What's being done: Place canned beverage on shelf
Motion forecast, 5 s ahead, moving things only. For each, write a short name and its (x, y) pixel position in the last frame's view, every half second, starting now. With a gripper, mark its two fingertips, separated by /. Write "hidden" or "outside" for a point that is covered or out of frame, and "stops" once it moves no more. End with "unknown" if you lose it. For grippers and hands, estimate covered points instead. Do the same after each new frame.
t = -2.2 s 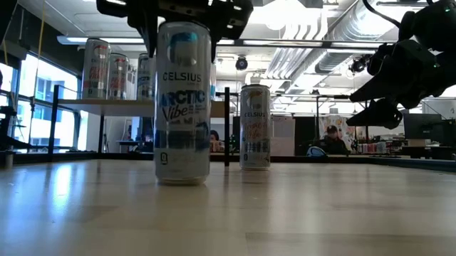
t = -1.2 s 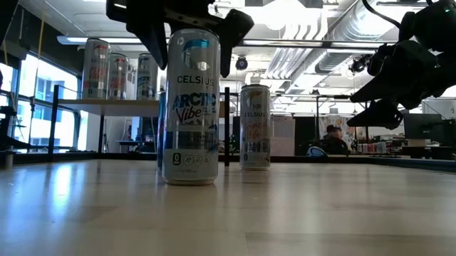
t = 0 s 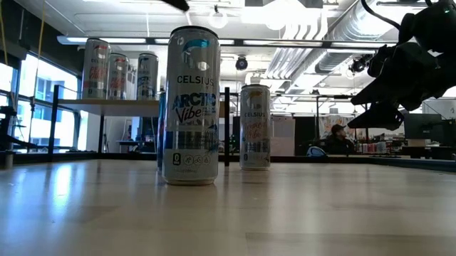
white Celsius Arctic Vibe can: (192, 106) (192, 106) (191, 106) (189, 106) (187, 107) (185, 108) (184, 109) (184, 109) (183, 109) (173, 90) (160, 66)
robot's left gripper: outside (192, 0)/outside (193, 6)/outside (191, 5)/outside (177, 50)/(220, 27) (178, 56)/(217, 34) (179, 62)/(218, 43) (179, 59)/(218, 43) (179, 61)/(217, 40) (182, 62)/(211, 49) (180, 52)/(206, 40)

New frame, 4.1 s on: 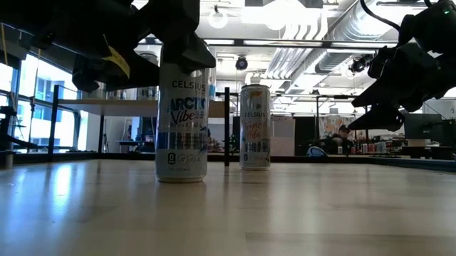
white Celsius Arctic Vibe can: (183, 109) (170, 85) (157, 61) (145, 37) (141, 41) (138, 48) (136, 56) (141, 64) (144, 68) (141, 68) (138, 68)
robot's left gripper: (180, 60)/(217, 41) (183, 62)/(210, 50) (177, 46)/(203, 34) outside outside (127, 12)/(144, 7) (123, 24)/(141, 21) (129, 31)/(147, 29) (131, 39)/(149, 37) (128, 39)/(152, 38) (124, 32)/(148, 29)

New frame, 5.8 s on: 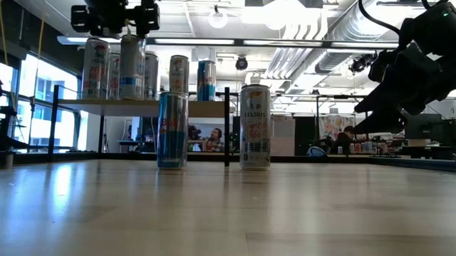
robot's left gripper: (114, 22)/(138, 21) (114, 22)/(139, 21) (120, 4)/(145, 3) outside outside (115, 5)/outside (124, 21)/(136, 14) (124, 31)/(135, 26) (125, 32)/(135, 26) (129, 37)/(139, 32) (130, 37)/(138, 32)

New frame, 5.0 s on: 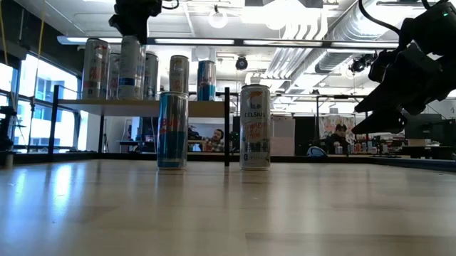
robot's left gripper: (130, 37)/(138, 32) (133, 36)/(135, 31) (140, 35)/(135, 30) (143, 33)/(136, 28) (143, 32)/(132, 28) (141, 32)/(130, 27) (142, 33)/(128, 28) (143, 33)/(126, 28) (146, 32)/(129, 29) (150, 28)/(132, 24) (164, 18)/(147, 9)

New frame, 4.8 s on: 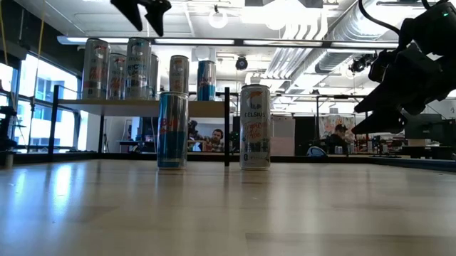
robot's left gripper: (157, 23)/(139, 17) (186, 23)/(169, 9) (216, 29)/(214, 15) (206, 1)/outside (193, 41)/(226, 29) (188, 47)/(221, 38) (172, 80)/(206, 77) (159, 100)/(192, 95) (154, 91)/(185, 87) (160, 92)/(190, 89) (160, 95)/(190, 94)

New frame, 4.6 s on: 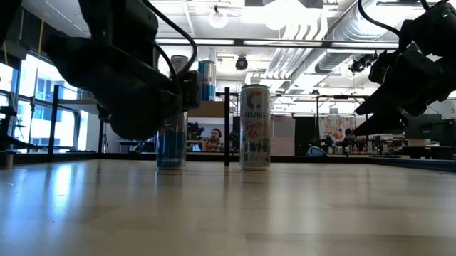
blue and silver Red Bull can: (172, 130) (172, 130) (172, 130) (176, 129) (177, 130) (177, 131) (177, 131) (176, 130) (175, 130) (189, 87) (205, 51)
robot's left gripper: (160, 93)/(190, 90) (161, 97)/(190, 95) (161, 98)/(191, 94) (167, 90)/(191, 85) (170, 91)/(187, 88) (168, 90)/(192, 88) (165, 93)/(199, 93) (168, 101)/(195, 97) (175, 99)/(193, 95) (189, 52)/(209, 49) (203, 18)/(222, 17)

